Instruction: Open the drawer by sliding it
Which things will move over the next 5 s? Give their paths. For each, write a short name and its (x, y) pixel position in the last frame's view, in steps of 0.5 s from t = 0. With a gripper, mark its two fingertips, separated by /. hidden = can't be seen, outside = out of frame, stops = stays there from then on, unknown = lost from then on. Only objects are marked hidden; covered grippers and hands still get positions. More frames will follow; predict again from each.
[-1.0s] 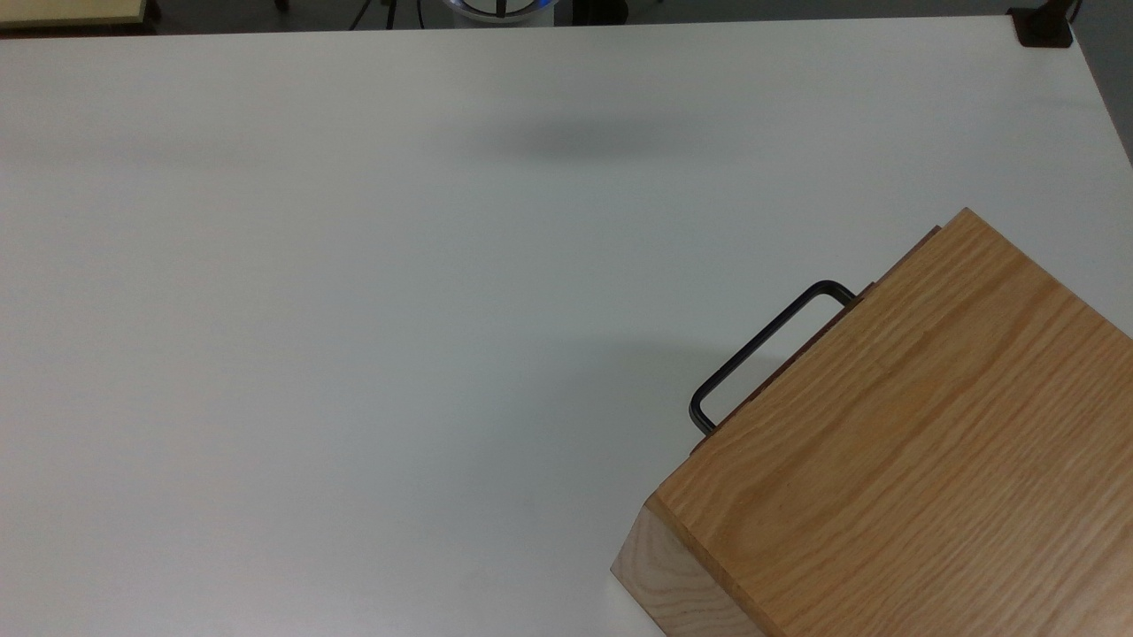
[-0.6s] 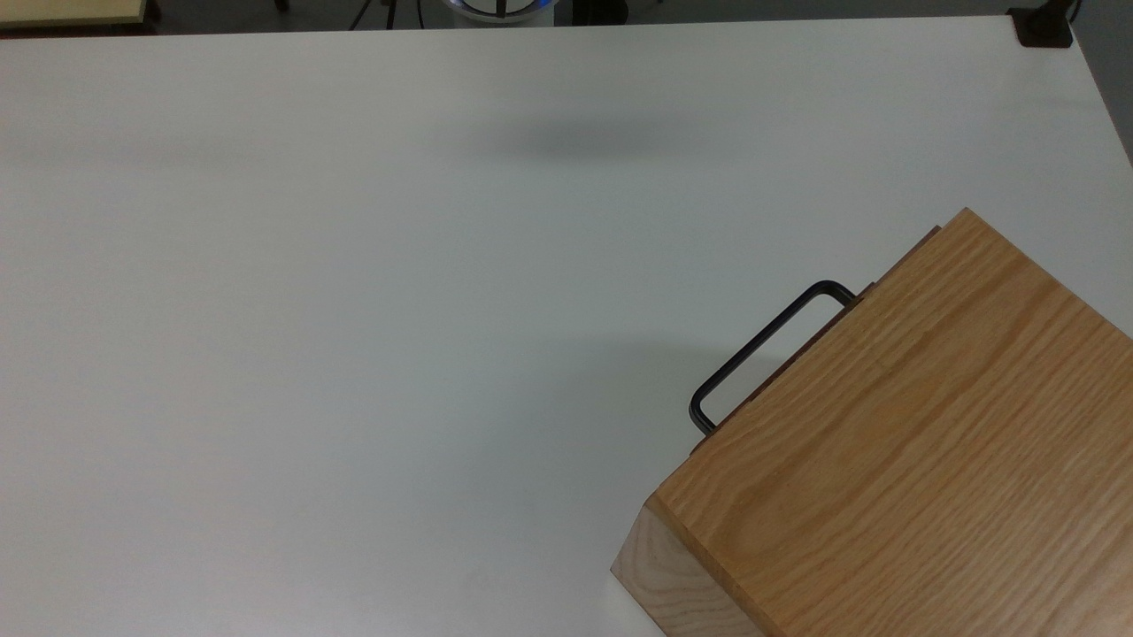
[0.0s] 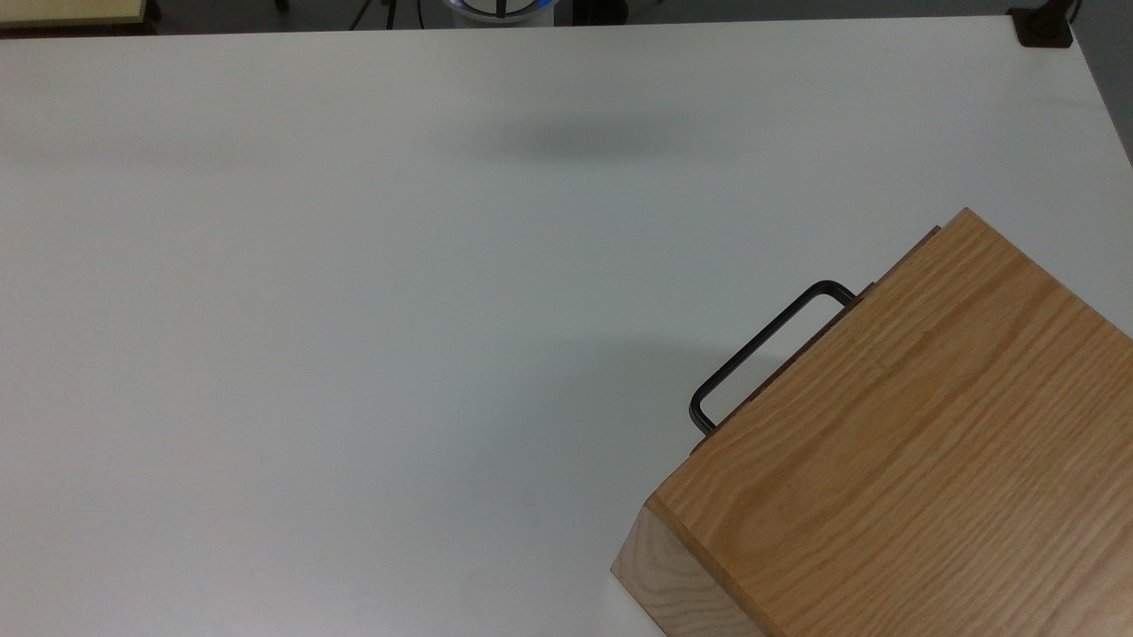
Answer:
wooden drawer with black handle: (928, 494) (928, 494) (928, 494) (928, 494) (928, 494) (928, 494) (926, 492) (914, 483) (891, 466) (845, 428) (789, 381)
gripper: (392, 2)/(497, 14) (418, 6)/(516, 30) (476, 104)/(554, 137) (590, 187)/(655, 219) (670, 281)/(740, 309) (703, 337)/(757, 356) (717, 345)/(773, 364) (733, 360)/(745, 364) (717, 344)/(729, 350) (674, 307)/(687, 313) (621, 257)/(633, 263)

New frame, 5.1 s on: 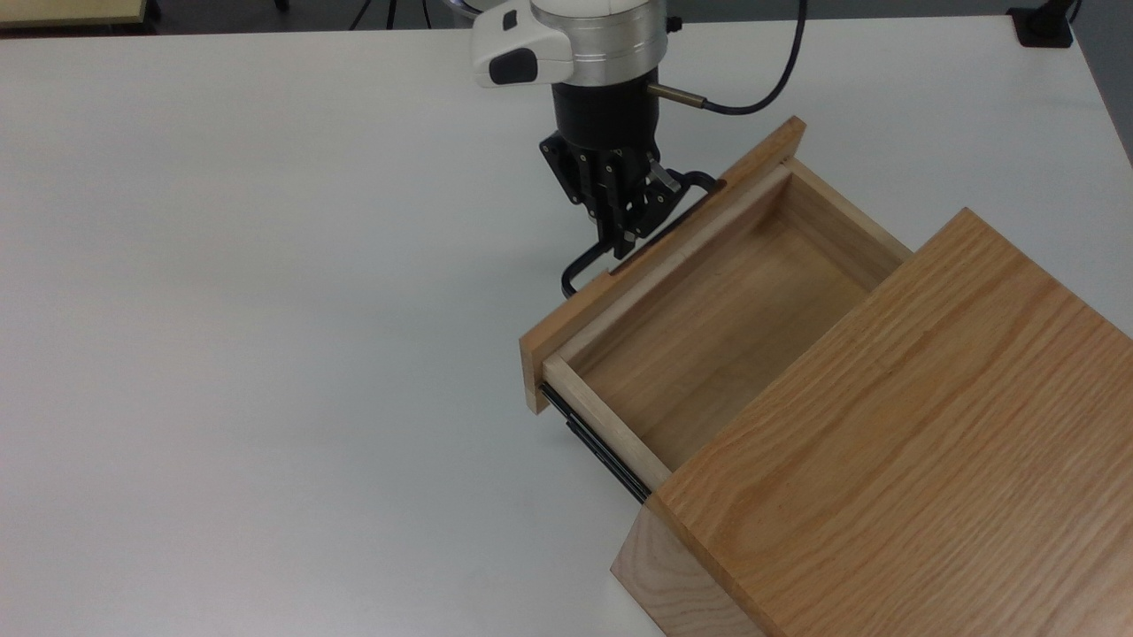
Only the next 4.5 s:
wooden drawer with black handle: (777, 372) (739, 341) (699, 309) (672, 293) stops
gripper: (613, 250)/(626, 256) (577, 222)/(589, 228) (542, 198)/(554, 204) (482, 180)/(520, 199) (432, 127)/(510, 169) (422, 50)/(504, 89) (428, 30)/(522, 57) (365, 37)/(471, 46) (355, 39)/(462, 45) (366, 41)/(472, 47)

